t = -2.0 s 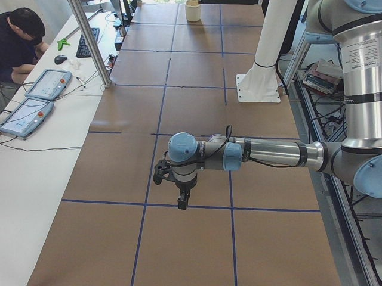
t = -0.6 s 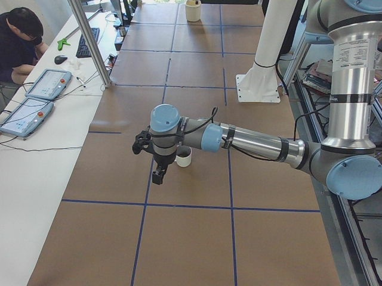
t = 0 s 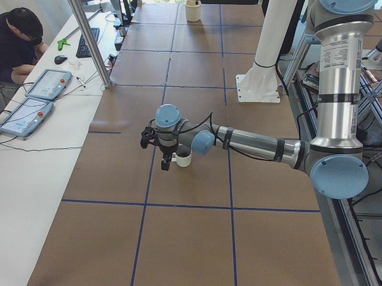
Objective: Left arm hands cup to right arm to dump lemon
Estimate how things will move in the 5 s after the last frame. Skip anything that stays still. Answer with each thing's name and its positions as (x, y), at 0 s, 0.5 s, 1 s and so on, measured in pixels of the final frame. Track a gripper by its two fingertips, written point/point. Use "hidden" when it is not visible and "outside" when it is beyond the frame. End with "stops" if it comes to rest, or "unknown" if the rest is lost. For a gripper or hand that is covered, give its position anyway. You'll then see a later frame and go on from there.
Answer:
white cup with handle: (183, 157) (183, 157) (183, 157) (183, 156) (182, 152) (181, 148) (176, 128) (172, 110) (171, 96) (171, 82) (170, 75)
robot's left gripper: (167, 169)/(171, 151) (172, 163)/(175, 147) (178, 167)/(180, 151) (179, 167)/(181, 153) (181, 160)/(181, 158) (181, 152)/(181, 151) (177, 136)/(177, 136) (170, 107)/(170, 107) (169, 91)/(169, 90) (170, 82)/(170, 82) (170, 77)/(170, 76)
robot's right gripper: (200, 9)/(197, 4) (200, 9)/(197, 4) (200, 9)/(197, 4) (200, 9)/(198, 4) (200, 9)/(198, 4) (200, 9)/(197, 4) (195, 8)/(192, 3) (190, 13)/(185, 9) (182, 23)/(174, 20) (178, 35)/(170, 32) (181, 53)/(173, 48)

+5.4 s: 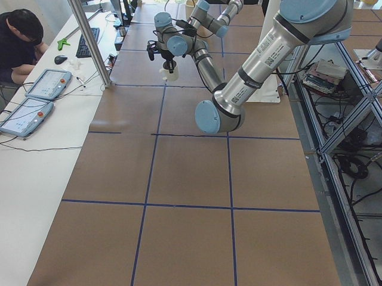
white cup with handle: (170, 71) (173, 68) (176, 64) (178, 61) (179, 59) (181, 57) (181, 57) (181, 57) hidden hidden (169, 33)
robot's left gripper: (171, 73)/(171, 73) (173, 69)/(173, 68) (176, 65)/(176, 65) (180, 63)/(180, 63) (182, 61)/(182, 60) (183, 59)/(183, 59) (183, 58)/(183, 57) (181, 61)/(178, 51) (178, 73)/(174, 60) (171, 96)/(171, 83) (163, 117)/(168, 104)
robot's right gripper: (185, 60)/(176, 55) (188, 65)/(179, 59) (189, 66)/(180, 59) (189, 66)/(180, 60) (189, 66)/(180, 60) (189, 66)/(180, 60) (188, 66)/(180, 60) (188, 66)/(180, 60) (186, 65)/(179, 59) (181, 61)/(174, 54) (175, 46)/(171, 39)

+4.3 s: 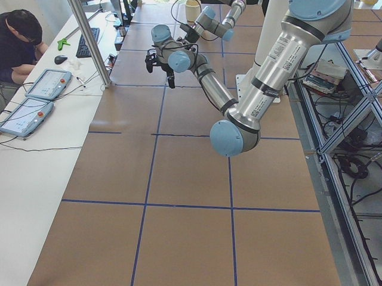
white cup with handle: hidden (169, 33) (174, 25) (182, 13) (187, 5) hidden hidden hidden hidden hidden hidden
robot's left gripper: (173, 88)/(172, 74) (165, 111)/(169, 98) (163, 121)/(168, 108) (163, 122)/(168, 109) (163, 121)/(168, 108) (163, 120)/(168, 106) (163, 119)/(169, 105) (164, 118)/(169, 104) (165, 115)/(171, 101) stops
robot's right gripper: (184, 63)/(176, 57) (175, 53)/(171, 46) (177, 32)/(175, 26) (187, 17)/(184, 12) (192, 11)/(191, 8) (193, 5)/(193, 7) outside/(193, 7) outside/(194, 4) outside/(193, 2) outside outside

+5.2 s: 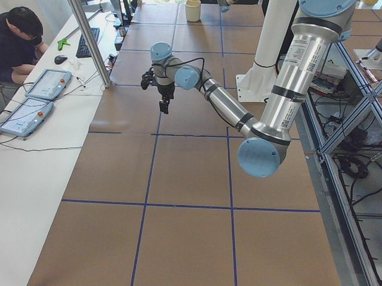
white cup with handle: hidden hidden hidden hidden hidden hidden hidden hidden hidden (173, 1) (171, 9)
robot's right gripper: outside outside outside outside outside outside outside outside outside outside (174, 18)/(173, 14)

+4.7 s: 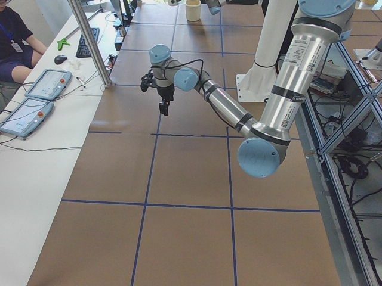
white cup with handle: (173, 1) (168, 18) (164, 34) (165, 44) (167, 55) (168, 62) stops
robot's left gripper: (166, 115)/(171, 102) (166, 115)/(172, 101) (166, 113)/(171, 99) (168, 102)/(170, 89) (171, 87)/(171, 74) (172, 76)/(170, 64) (175, 69)/(172, 57) (174, 67)/(171, 56) (175, 69)/(172, 59) (177, 70)/(174, 61) (176, 68)/(175, 66)
robot's right gripper: (174, 7)/(174, 5) (172, 27)/(170, 23) (169, 45)/(165, 40) (169, 62)/(164, 55) (171, 69)/(166, 61) (175, 73)/(170, 65) stops

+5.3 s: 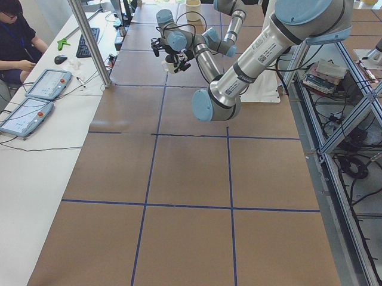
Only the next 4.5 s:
white cup with handle: (170, 64) (171, 64) (171, 63) (170, 64) (168, 68) (167, 89) (166, 110) (171, 131) (179, 151) (179, 159)
robot's left gripper: (176, 68)/(176, 67) (176, 67)/(176, 67) (176, 66)/(176, 66) (174, 64)/(173, 63) (171, 70)/(171, 69) (160, 90)/(160, 89) (163, 114)/(163, 113) (174, 136)/(174, 135) (182, 156)/(182, 155) (180, 163)/(180, 162)
robot's right gripper: (176, 74)/(171, 66) (177, 74)/(172, 65) (179, 75)/(173, 66) (180, 76)/(174, 67) (179, 76)/(174, 67) (175, 73)/(170, 66) (168, 68)/(165, 60) (165, 50)/(162, 45) (170, 34)/(168, 30) (176, 28)/(174, 24)

